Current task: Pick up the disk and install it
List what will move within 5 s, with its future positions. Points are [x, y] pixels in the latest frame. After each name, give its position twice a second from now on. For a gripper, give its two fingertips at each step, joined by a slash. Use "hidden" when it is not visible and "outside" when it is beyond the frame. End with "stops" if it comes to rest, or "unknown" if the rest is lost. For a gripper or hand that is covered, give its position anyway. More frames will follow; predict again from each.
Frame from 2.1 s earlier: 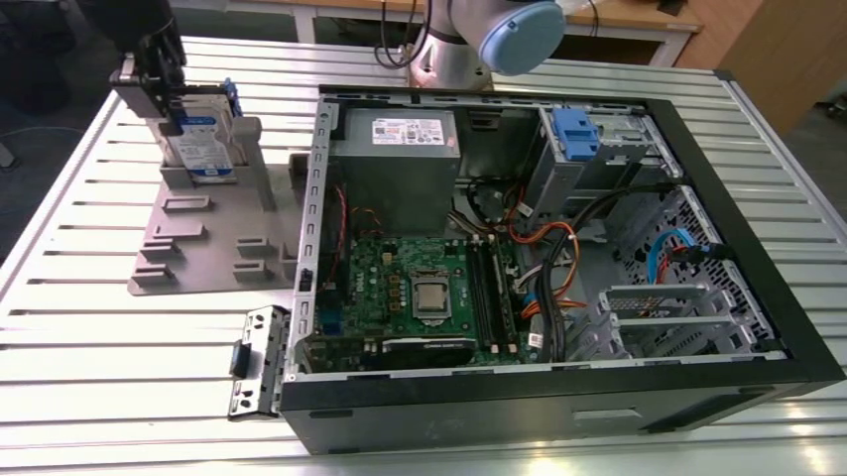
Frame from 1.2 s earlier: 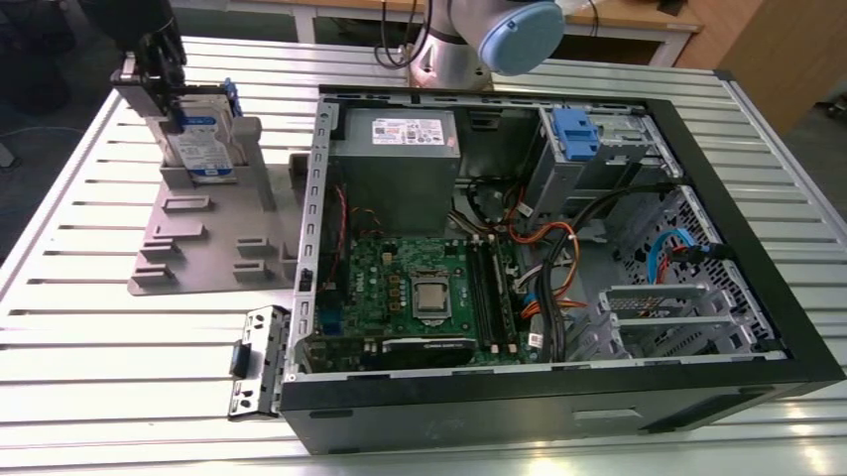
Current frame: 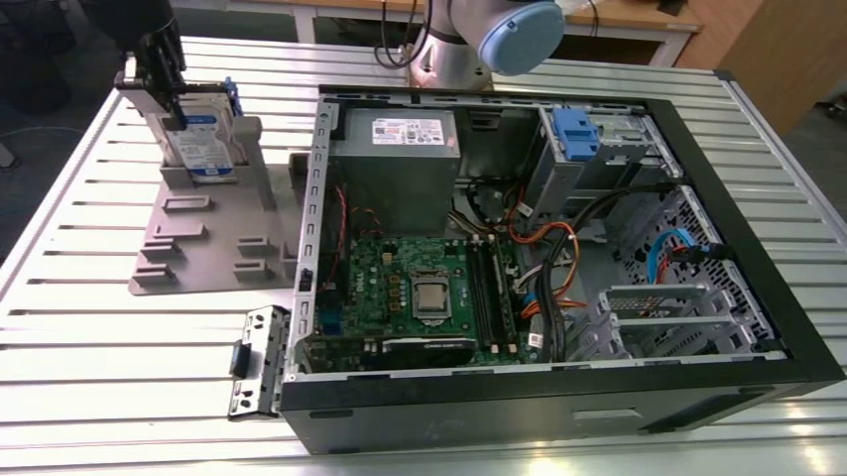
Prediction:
hard disk in blue caddy: [201, 136] [201, 136] [201, 135] [200, 132] [199, 130] [198, 128] [197, 126] [195, 123] [194, 119] stops
gripper: [183, 114]/[178, 127] [183, 113]/[178, 127] [183, 113]/[178, 127] [181, 110]/[176, 124] [180, 108]/[175, 122] [179, 105]/[174, 119] [178, 103]/[173, 117] [177, 100]/[172, 114] [175, 97]/[170, 111] stops

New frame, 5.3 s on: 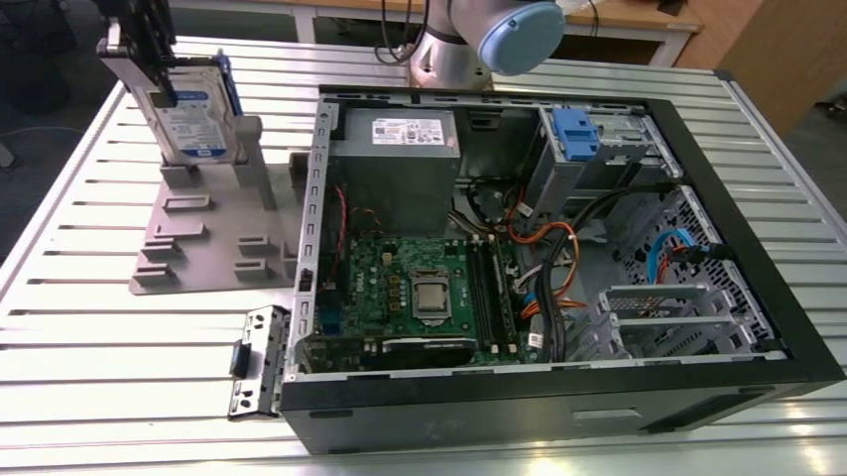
hard disk in blue caddy: [191, 112] [190, 110] [189, 107] [187, 105] [186, 102] [186, 99] [184, 97] [182, 94] [182, 92] stops
gripper: [172, 90]/[167, 104] [171, 87]/[165, 101] [170, 85]/[164, 98] [169, 82]/[163, 96] [167, 79]/[161, 93] [166, 76]/[160, 90] [165, 73]/[159, 87] [163, 69]/[157, 83] [162, 66]/[155, 80] [160, 63]/[154, 77] [159, 60]/[153, 74]

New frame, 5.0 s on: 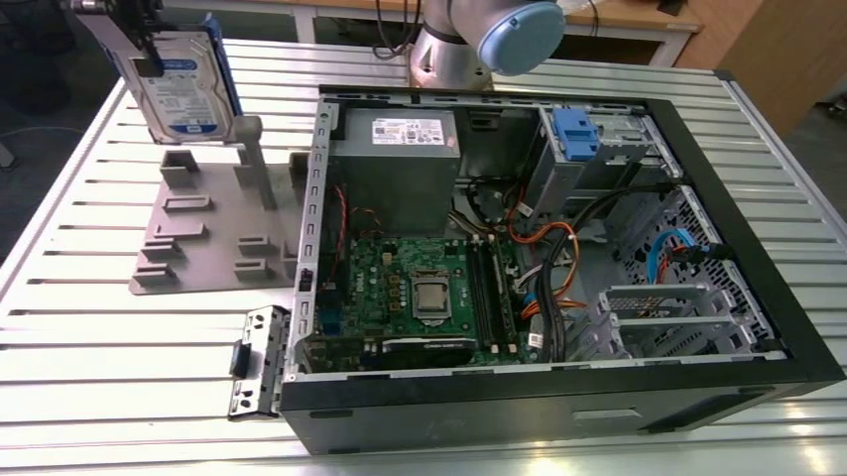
hard disk in blue caddy: [179, 86] [178, 83] [176, 81] [175, 79] [175, 77] [174, 75] [173, 73] [172, 71] [170, 68] stops
gripper: [159, 60]/[153, 74] [158, 57]/[151, 71] [157, 54]/[150, 68] [156, 52]/[149, 66] [154, 50]/[148, 63] [153, 47]/[146, 61] [152, 45]/[145, 59] [151, 42]/[144, 56] [150, 39]/[143, 53] stops

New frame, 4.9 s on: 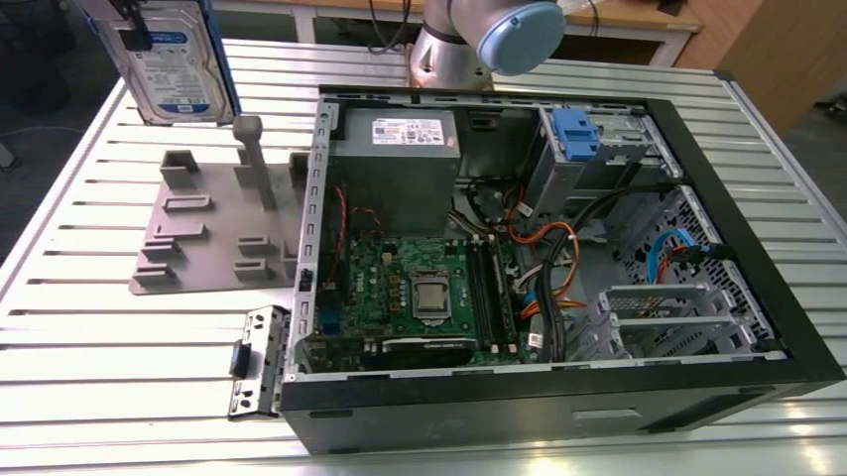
hard disk in blue caddy: [168, 63] [167, 61] [165, 58] [164, 56] [163, 53] [162, 50] [160, 47] stops
gripper: [147, 34]/[140, 47] [146, 31]/[139, 44] [145, 28]/[137, 42] [143, 25]/[136, 38] [142, 21]/[134, 35] [141, 18]/[133, 32] [139, 16]/[132, 30] stops

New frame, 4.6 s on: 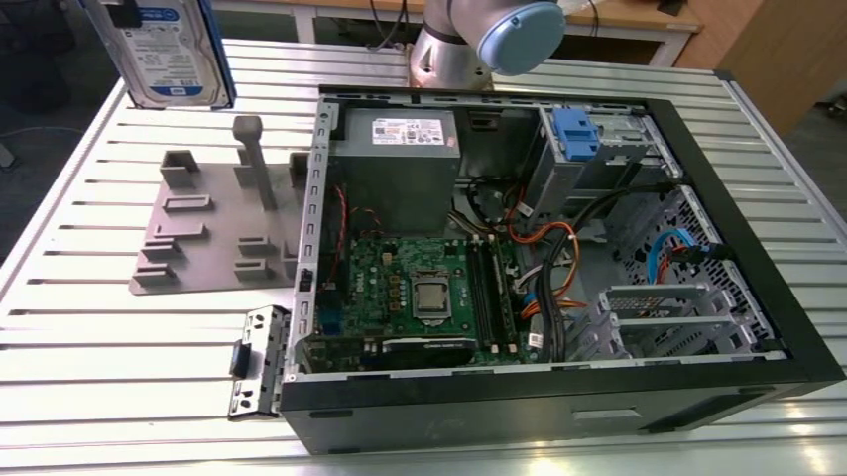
hard disk in blue caddy: [159, 42] [158, 41] [158, 40] [157, 38] [156, 36] [155, 33] [154, 32] stops
gripper: [137, 11]/[129, 25] [137, 10]/[129, 23] [136, 8]/[128, 22] [135, 7]/[127, 20] [135, 5]/[127, 18] [134, 3]/[126, 16] [133, 1]/[125, 15] outside/[124, 13] stops

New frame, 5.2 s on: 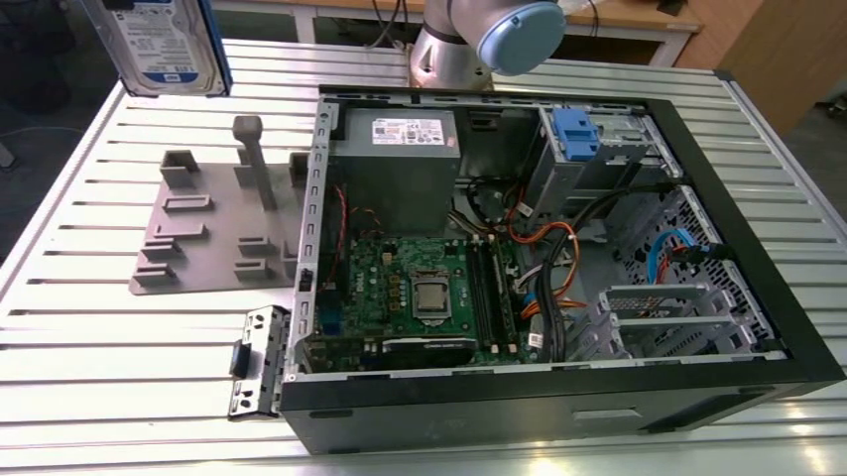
hard disk in blue caddy: [151, 25] [150, 23] [149, 21] [148, 20] [147, 18] [146, 16] [146, 14] [145, 13] stops
gripper: outside/[121, 7] outside/[120, 5] outside/[119, 3] outside/[118, 1] outside outside outside outside stops

